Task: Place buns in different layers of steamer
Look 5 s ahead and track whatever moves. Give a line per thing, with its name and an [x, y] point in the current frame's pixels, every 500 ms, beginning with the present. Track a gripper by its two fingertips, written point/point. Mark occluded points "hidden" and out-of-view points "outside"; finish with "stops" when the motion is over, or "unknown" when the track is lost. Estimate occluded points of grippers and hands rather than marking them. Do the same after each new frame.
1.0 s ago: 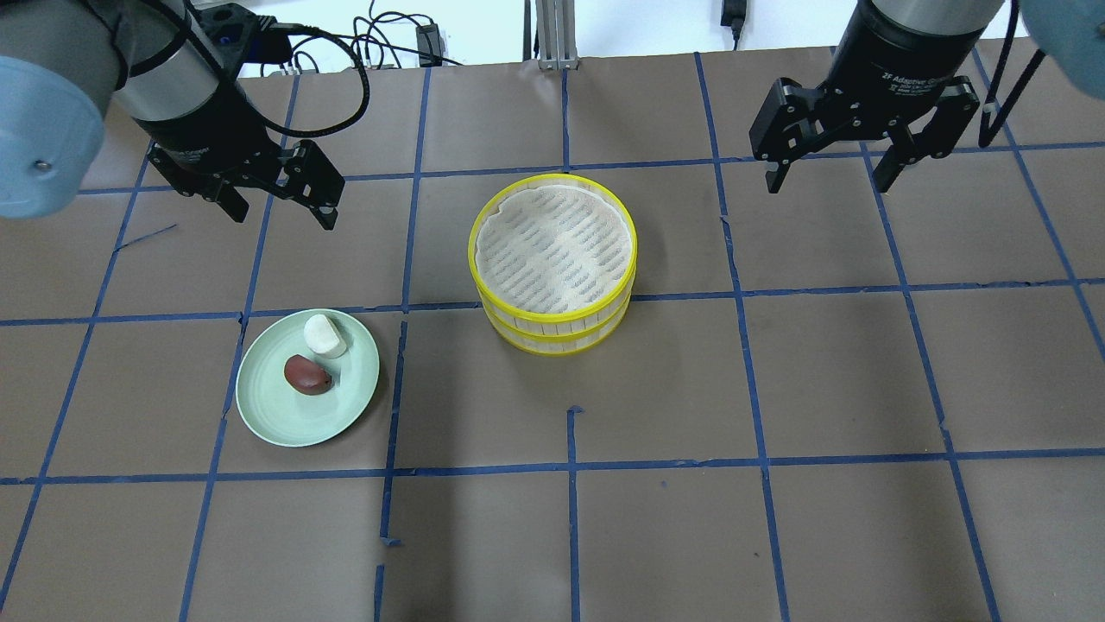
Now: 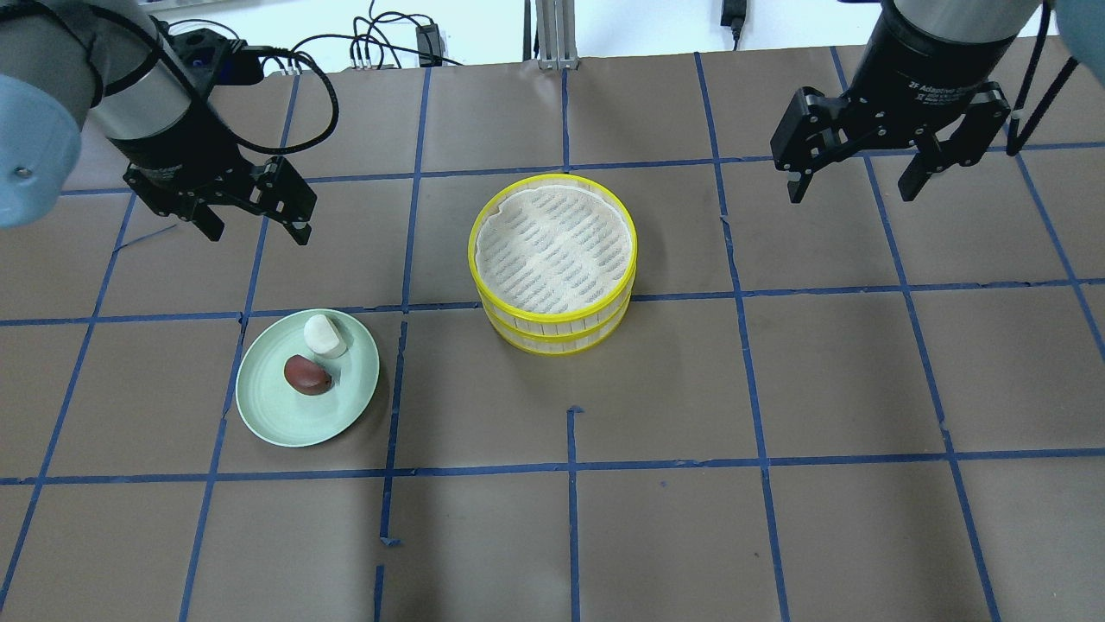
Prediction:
white bun: [323, 335] [323, 335] [323, 335] [323, 335] [320, 348] [309, 316] [318, 287] [396, 259] [488, 251] [547, 271] [565, 267]
yellow steamer layer with cloth liner: [552, 254] [552, 254] [552, 254] [552, 254] [552, 254] [551, 242] [572, 225] [655, 202] [721, 197] [732, 202] [696, 201]
pale green plate: [307, 377] [307, 377] [307, 377] [307, 377] [291, 392] [297, 389] stops
robot's left gripper: [223, 237]/[302, 240] [238, 281]/[305, 282] [277, 307]/[335, 309] [294, 316]/[346, 318] [319, 338]/[334, 339] [317, 309]/[319, 309] [316, 276]/[318, 276] [400, 235]/[402, 235] [492, 228]/[494, 228] [506, 236]/[532, 232] [375, 243]/[439, 246]
robot's right gripper: [795, 195]/[897, 194] [718, 180]/[802, 174] [637, 194]/[705, 191] [610, 221]/[670, 219] [617, 231]/[647, 230] [629, 231]/[637, 231] [645, 218]/[651, 218] [745, 179]/[751, 178] [812, 174]/[819, 173] [815, 178]/[822, 176] [784, 185]/[791, 184]

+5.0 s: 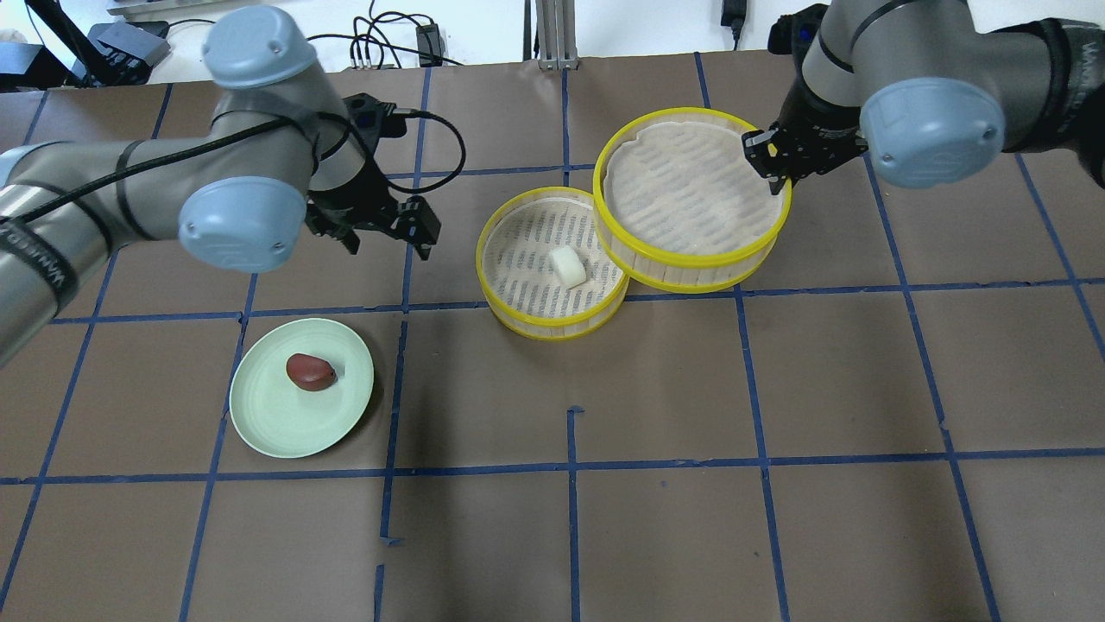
brown bun: [311, 371] [311, 371] [311, 371] [312, 370] [327, 328] [370, 258] [436, 222] [493, 194] [501, 211] [494, 232] [494, 232]
yellow steamer layer with cloth liner: [692, 200] [607, 212] [562, 238] [555, 238] stops
robot's left gripper: [362, 251]/[426, 255] [271, 355]/[329, 360] [271, 375]/[327, 377] [283, 368]/[327, 370] [312, 332]/[322, 332] [364, 220]/[371, 220] [429, 182]/[435, 180] [493, 190]/[501, 188] [487, 195]/[534, 182] [463, 180]/[530, 167] [344, 166]/[417, 157]
robot's right gripper: [775, 187]/[782, 186] [685, 204]/[691, 204] [640, 231]/[647, 231] [635, 233]/[641, 233] [629, 237]/[635, 237] [626, 241]/[637, 241] [627, 230]/[673, 230] [719, 192]/[786, 190] [743, 181]/[817, 180] [750, 171]/[832, 173] [730, 188]/[820, 186]

